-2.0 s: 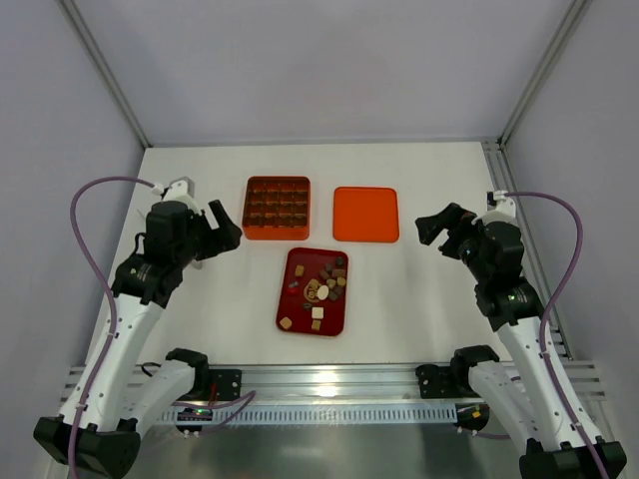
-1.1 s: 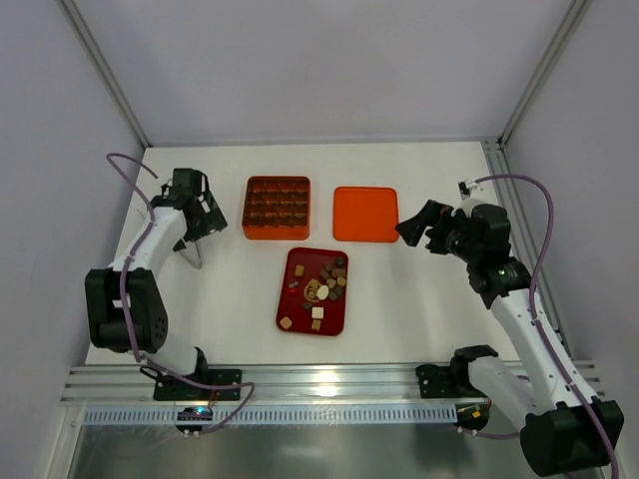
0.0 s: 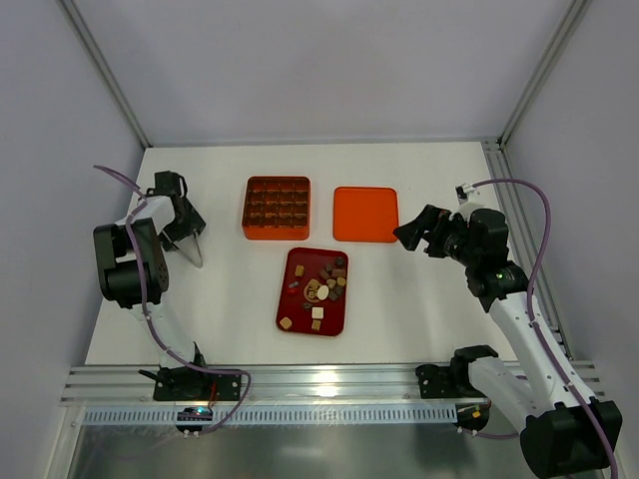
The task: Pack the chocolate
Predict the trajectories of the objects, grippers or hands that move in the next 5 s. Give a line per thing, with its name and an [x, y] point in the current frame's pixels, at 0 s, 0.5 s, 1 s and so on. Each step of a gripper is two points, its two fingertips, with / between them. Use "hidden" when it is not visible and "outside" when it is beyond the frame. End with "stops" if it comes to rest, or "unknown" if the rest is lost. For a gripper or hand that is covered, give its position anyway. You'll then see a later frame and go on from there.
metal tongs: [182, 235] [183, 234] [190, 203] [212, 211] [228, 233] [259, 267] [277, 275] [283, 283] [285, 286] [286, 278] [280, 241]
robot's left gripper: [176, 248]/[197, 234] [182, 243]/[196, 235] [189, 225]/[204, 217] [204, 226]/[221, 220] [221, 240]/[237, 237] [250, 272]/[265, 273] [268, 280]/[283, 283] [274, 288]/[287, 291] [279, 292]/[287, 294] [283, 283]/[290, 285] [276, 242]/[284, 243]

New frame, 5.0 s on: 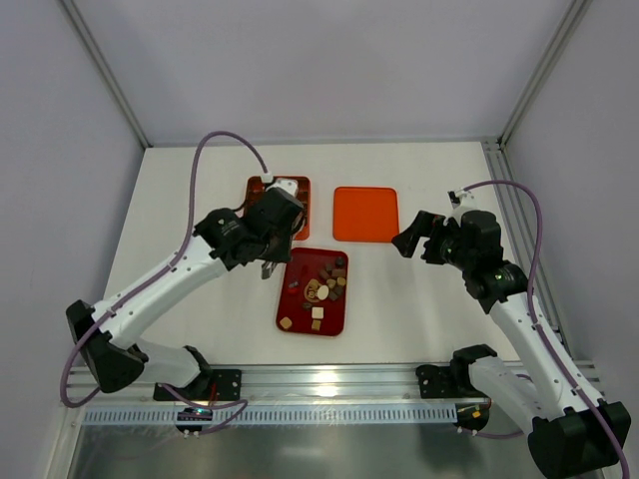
metal tongs: [283, 245] [256, 198] [254, 195] [254, 195] [255, 193] [268, 201] [289, 243] [293, 283] [298, 296] [298, 300] [299, 302]
robot's left gripper: [279, 250]/[287, 251] [255, 208]/[262, 208] [250, 199]/[257, 199] [252, 199]/[258, 199] [250, 196]/[260, 196] [255, 195]/[265, 195] [282, 249]/[293, 252] [283, 287]/[296, 291] [287, 298]/[299, 303] [289, 303]/[301, 308] [291, 305]/[301, 309]

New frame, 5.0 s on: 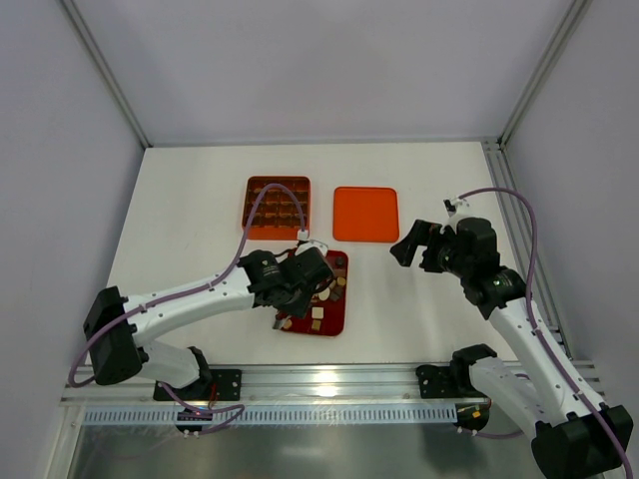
metal tongs: [299, 302] [300, 300] [299, 281] [278, 222] [268, 198] [267, 198] [267, 198] [284, 244] [299, 271] [305, 282] [304, 287]
robot's left gripper: [291, 305]/[301, 309] [291, 302]/[299, 306] [290, 284]/[299, 287] [271, 224]/[281, 225] [262, 201]/[271, 202] [263, 202]/[273, 203] [264, 204]/[275, 205] [281, 256]/[292, 259] [295, 281]/[307, 285] [295, 288]/[307, 293] [296, 292]/[307, 297]

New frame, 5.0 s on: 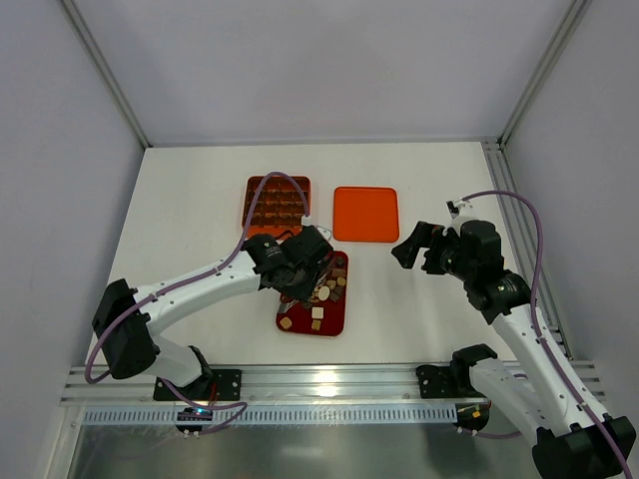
metal tongs: [305, 287] [303, 286] [302, 284] [300, 279] [289, 246] [277, 205] [277, 199] [277, 196] stops
robot's left gripper: [296, 292]/[307, 297] [294, 295]/[304, 299] [293, 292]/[302, 296] [291, 285]/[300, 289] [282, 250]/[291, 253] [272, 212]/[281, 213] [273, 192]/[282, 193] [273, 196]/[282, 197] stops

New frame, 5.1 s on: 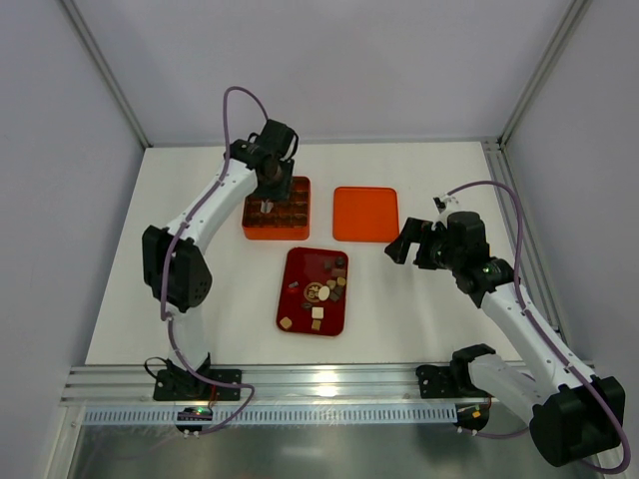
metal tongs: [275, 192] [283, 241] [291, 285] [298, 301] [303, 306] [302, 307] [301, 306] [297, 283] [287, 252] [279, 210] [289, 197]
robot's left gripper: [270, 199]/[283, 201] [281, 239]/[294, 243] [282, 291]/[294, 297] [291, 307]/[304, 314] [292, 309]/[305, 316] [294, 310]/[306, 317] [293, 309]/[302, 314] [289, 297]/[298, 301] [277, 257]/[286, 261] [274, 215]/[283, 217] [286, 199]/[294, 201]

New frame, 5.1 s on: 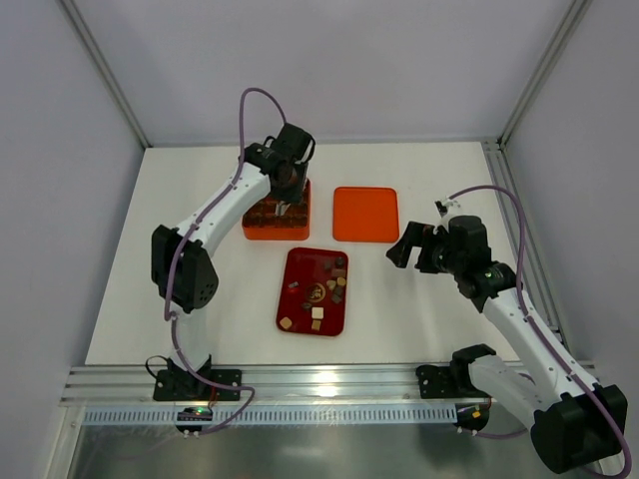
metal tongs: [291, 196] [290, 196] [289, 196] [287, 204] [286, 257] [275, 287] [273, 295] [275, 296] [275, 298] stops
robot's left gripper: [287, 200]/[295, 201] [284, 200]/[293, 202] [284, 199]/[294, 201] [283, 210]/[294, 212] [279, 265]/[290, 270] [263, 297]/[274, 303] [262, 300]/[273, 306] [264, 301]/[275, 308] [265, 303]/[275, 310] [263, 308]/[273, 315] [264, 310]/[273, 316]

